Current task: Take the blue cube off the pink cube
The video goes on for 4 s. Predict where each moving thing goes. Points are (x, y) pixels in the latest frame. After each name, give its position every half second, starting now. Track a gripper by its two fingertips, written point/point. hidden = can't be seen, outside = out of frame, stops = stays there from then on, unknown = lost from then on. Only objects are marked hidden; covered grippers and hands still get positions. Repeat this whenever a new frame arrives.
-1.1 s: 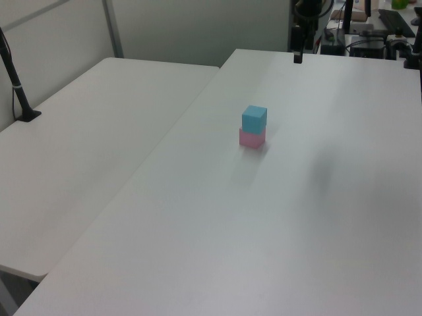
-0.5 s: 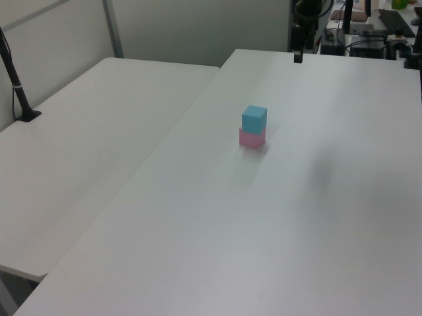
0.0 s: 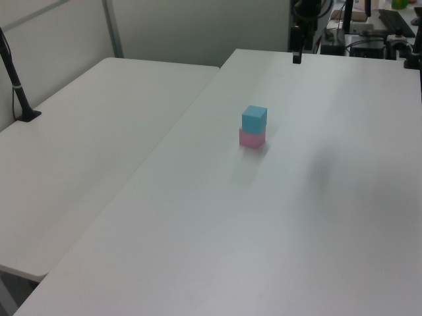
blue cube: (255, 120) (255, 120) (255, 120) (253, 118) (251, 115) (270, 94) (284, 98) stops
gripper: (308, 50)/(297, 63) (283, 75)/(272, 88) (268, 104)/(256, 118) (265, 118)/(255, 129) (261, 113)/(255, 122) (281, 91)/(277, 99) (294, 97)/(289, 106) (292, 80)/(284, 93) (302, 54)/(293, 68)

